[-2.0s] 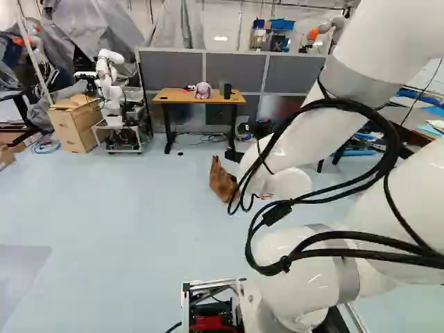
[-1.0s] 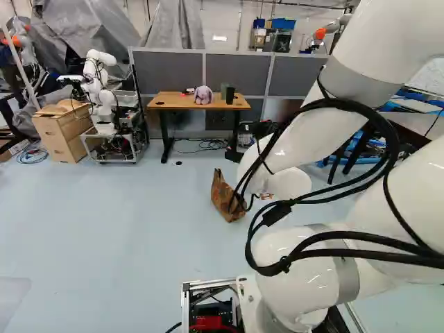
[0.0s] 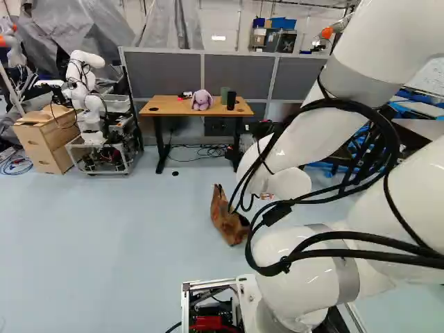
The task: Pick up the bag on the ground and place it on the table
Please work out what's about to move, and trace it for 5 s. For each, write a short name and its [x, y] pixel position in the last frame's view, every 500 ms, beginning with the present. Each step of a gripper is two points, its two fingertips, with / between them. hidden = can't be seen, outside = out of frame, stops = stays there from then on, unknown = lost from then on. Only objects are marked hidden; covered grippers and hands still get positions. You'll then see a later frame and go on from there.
robot's right gripper: [229, 153]/[259, 152] [229, 152]/[259, 152] [228, 147]/[257, 147] [228, 142]/[255, 142] [227, 145]/[253, 145] [226, 148]/[251, 148] [224, 158]/[247, 157] [223, 170]/[246, 169] [223, 182]/[246, 180] [224, 194]/[246, 188] [225, 205]/[245, 194]

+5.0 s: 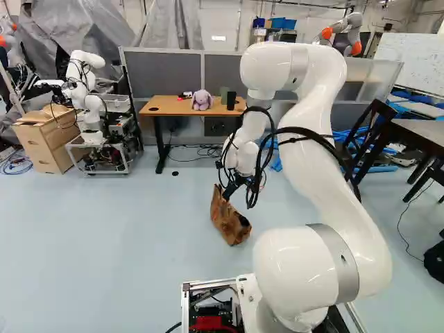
robot's right gripper: [225, 205]/[245, 194] [225, 210]/[244, 199] [224, 211]/[242, 201] [223, 212]/[241, 202] [222, 213]/[239, 203] [221, 213]/[237, 204] [220, 216]/[237, 206] [220, 219]/[236, 210] [220, 223]/[235, 213] [225, 222]/[230, 218] [227, 219]/[228, 218]

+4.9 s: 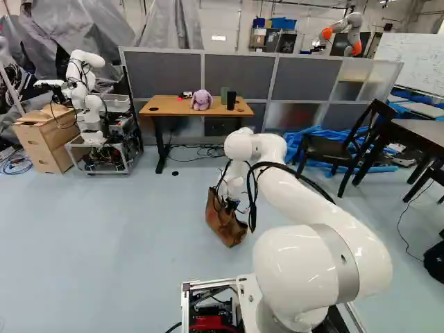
brown paper bag: [225, 219] [225, 216] [225, 212] [226, 208] [226, 204] [227, 200] [227, 196] [227, 192] [228, 187] [228, 183] [228, 179]
robot's right gripper: [227, 219]/[228, 219] [227, 216]/[228, 215] [228, 212]/[229, 212] [228, 208]/[229, 208] [229, 205]/[230, 204] [229, 201]/[230, 200] [230, 196]/[231, 196] [231, 192]/[231, 192] [231, 188]/[232, 187] [232, 183]/[233, 183] [233, 181]/[234, 181]

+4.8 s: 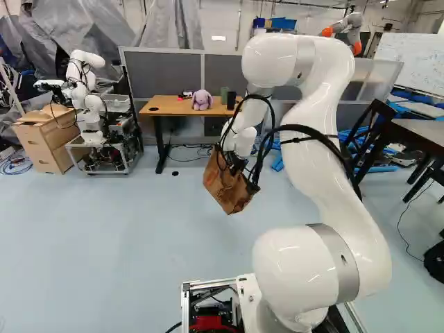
brown paper bag: [228, 181] [228, 176] [228, 172] [226, 166] [224, 159] [224, 151] [224, 146] [226, 144] [229, 142] [231, 139] [233, 134]
robot's right gripper: [233, 182]/[233, 182] [233, 179]/[234, 178] [232, 173]/[233, 172] [230, 168]/[231, 167] [228, 161]/[229, 161] [228, 152]/[229, 151] [229, 147]/[230, 147] [231, 144]/[232, 144] [232, 141]/[233, 141] [235, 140]/[236, 140] [236, 134]/[238, 134]

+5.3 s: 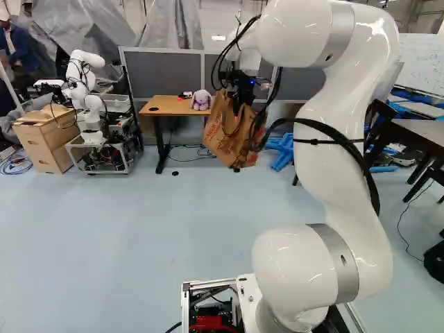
brown paper bag: [233, 130] [235, 125] [237, 121] stops
robot's right gripper: [237, 130]/[238, 130] [238, 124]/[240, 124] [240, 119]/[241, 119] stops

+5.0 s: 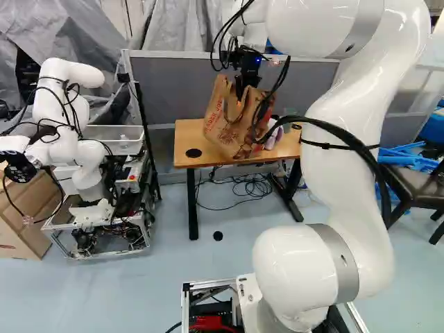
brown paper bag: [237, 119] [232, 116] [226, 118] [219, 120] [213, 123] [213, 123] [213, 123] [213, 123] [213, 122] [212, 118] [212, 116]
robot's right gripper: [240, 117]/[242, 117] [235, 114]/[237, 114] [227, 117]/[228, 117] [220, 120]/[221, 120] [217, 119]/[220, 119] [210, 116]/[227, 113] [209, 108]/[230, 105] [209, 101]/[230, 98] [209, 97]/[231, 94] stops

